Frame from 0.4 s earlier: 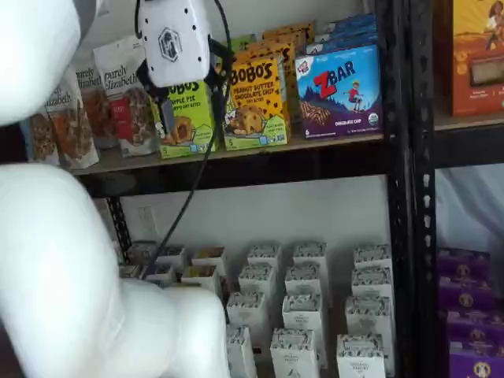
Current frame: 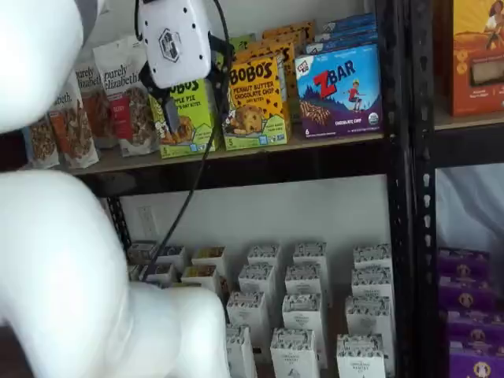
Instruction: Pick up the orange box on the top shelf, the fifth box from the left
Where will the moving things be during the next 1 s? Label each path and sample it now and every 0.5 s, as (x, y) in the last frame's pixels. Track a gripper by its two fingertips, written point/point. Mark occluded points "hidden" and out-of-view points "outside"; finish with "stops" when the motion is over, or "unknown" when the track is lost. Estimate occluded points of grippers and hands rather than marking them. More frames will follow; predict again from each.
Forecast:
gripper: (179, 127)/(224, 118) (181, 120)/(226, 112) (192, 98)/(233, 92)

